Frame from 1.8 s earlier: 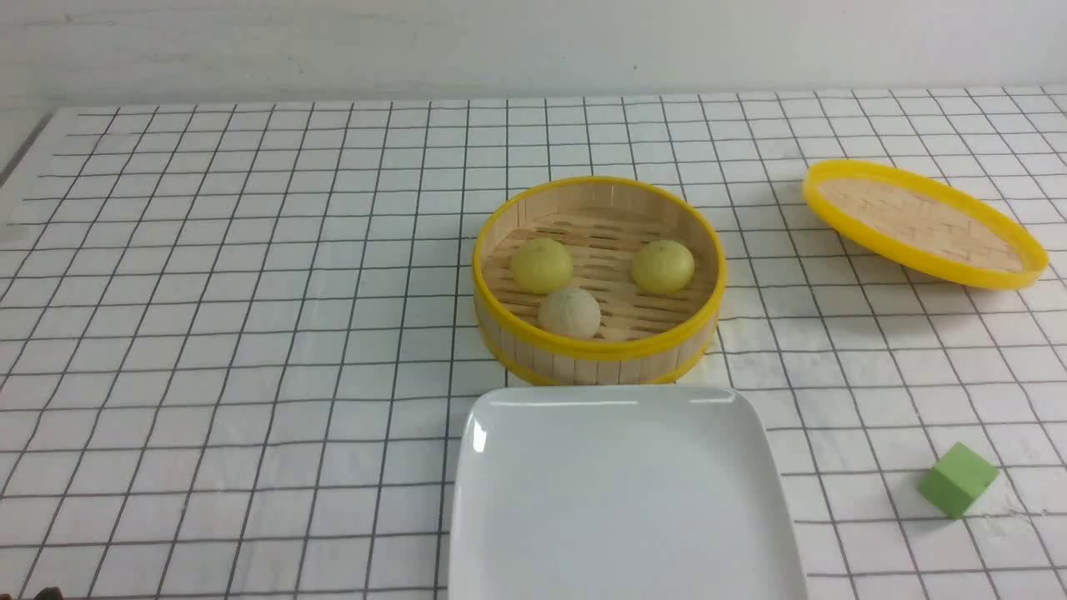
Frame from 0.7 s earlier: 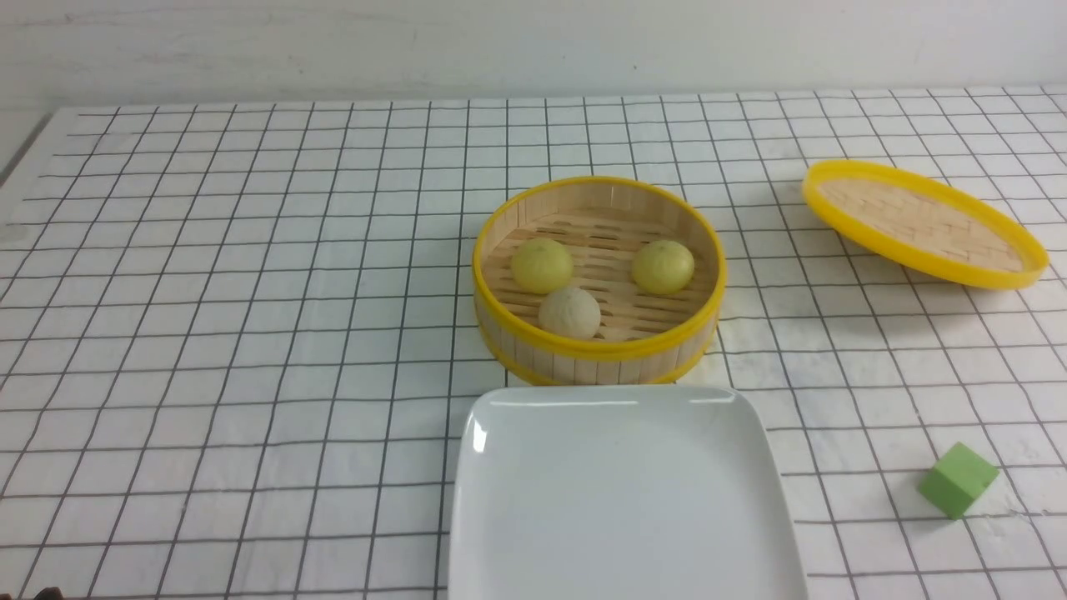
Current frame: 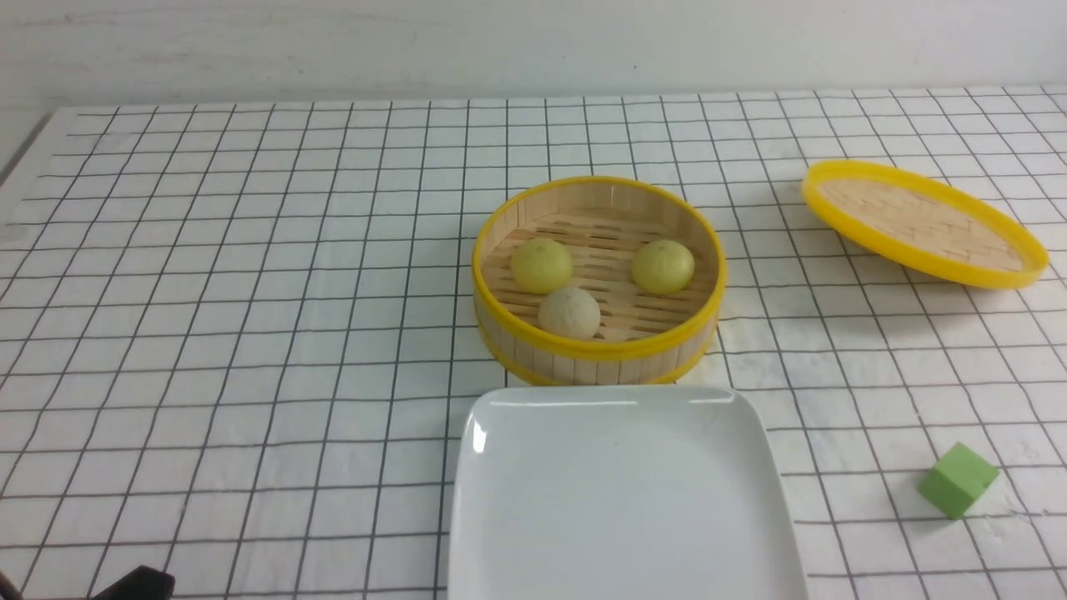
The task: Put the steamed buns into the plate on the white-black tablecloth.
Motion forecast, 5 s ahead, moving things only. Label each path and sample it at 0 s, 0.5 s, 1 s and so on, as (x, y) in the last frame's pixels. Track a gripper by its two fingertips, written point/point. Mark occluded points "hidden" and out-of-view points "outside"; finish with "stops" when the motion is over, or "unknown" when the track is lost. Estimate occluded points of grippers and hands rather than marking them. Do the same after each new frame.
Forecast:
yellow steamed bun: (662, 267) (662, 267) (662, 267) (662, 267) (662, 267) (689, 247) (740, 450) (702, 483) stops
robot's left gripper: outside/(151, 583) (100, 546)/(101, 544) outside outside outside outside outside outside (101, 586)/(144, 569) (126, 581)/(126, 581) (384, 436)/(384, 436)
robot's right gripper: outside outside (1053, 489)/(1056, 489) (744, 334)/(773, 327) (641, 251)/(678, 234) (685, 221)/(688, 220) (729, 424)/(735, 423) (686, 457)/(734, 443) (829, 425)/(853, 405) (1037, 485)/(1037, 485) outside

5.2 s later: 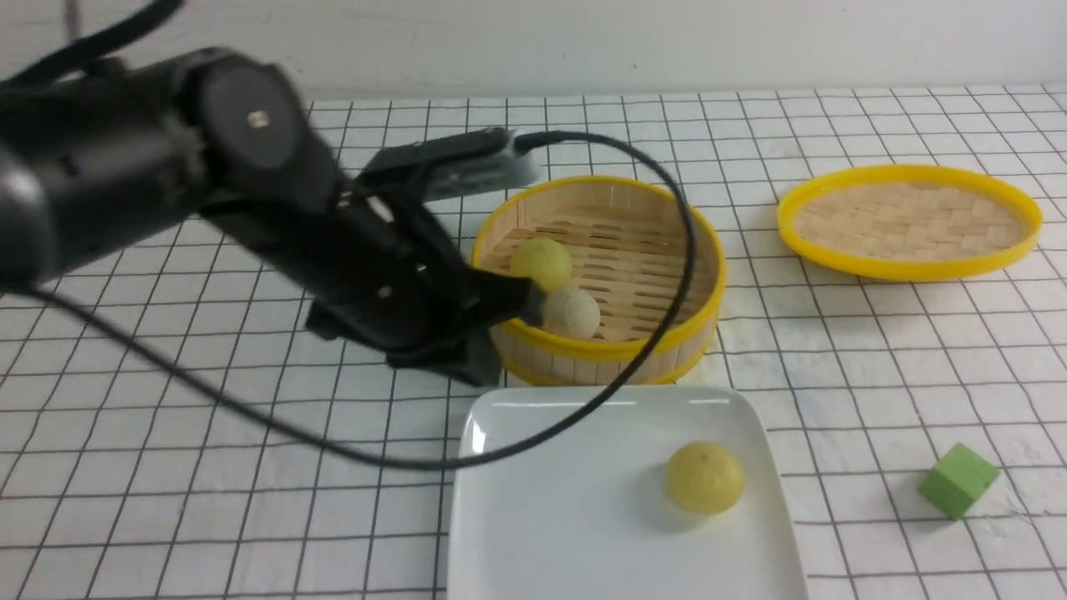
white steamed bun: (568, 313) (568, 313) (548, 244) (540, 353) (551, 459) (568, 485) stops
yellow steamed bun: (540, 265) (540, 265) (540, 265) hidden hidden (540, 265) (540, 266) (540, 268) (535, 335) (529, 514) (533, 592)
robot's left gripper: (479, 378)/(485, 378) (545, 273)/(593, 279) (563, 299)/(566, 299) (468, 220)/(473, 221) (562, 444)/(581, 449) (527, 278)/(598, 287) (543, 246)/(544, 246) (525, 242)/(568, 245) (533, 117)/(536, 117) (502, 444)/(509, 446) (517, 533)/(585, 552)

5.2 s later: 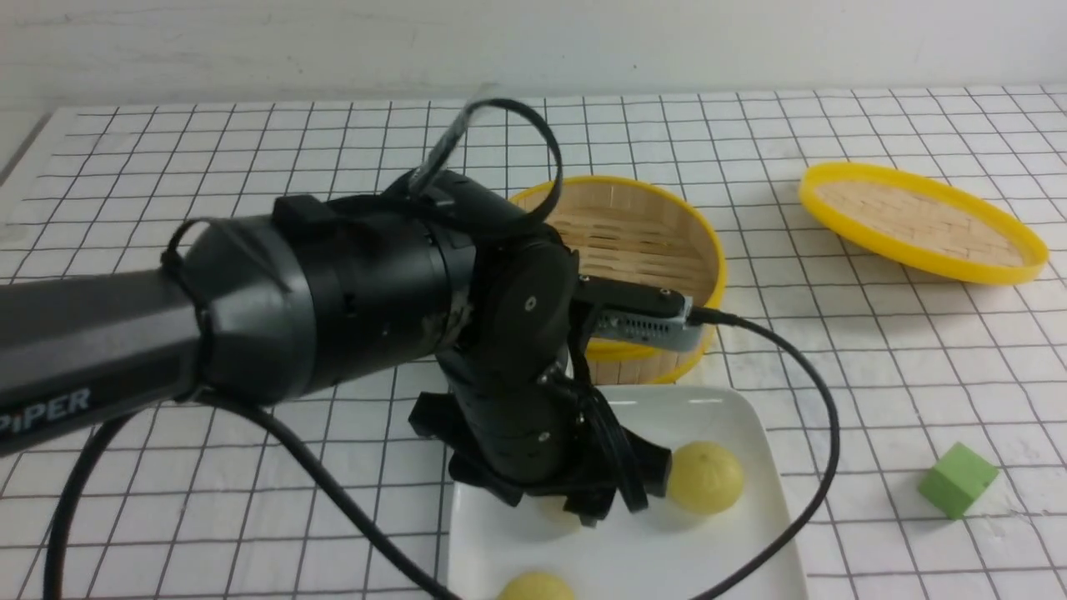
robot's left gripper: (525, 492)/(593, 511) (521, 486)/(527, 488) (533, 477)/(533, 477) (528, 469)/(529, 469) (457, 362)/(457, 362) (326, 481)/(328, 482) (280, 522)/(283, 524) (53, 542)/(60, 542) outside outside outside

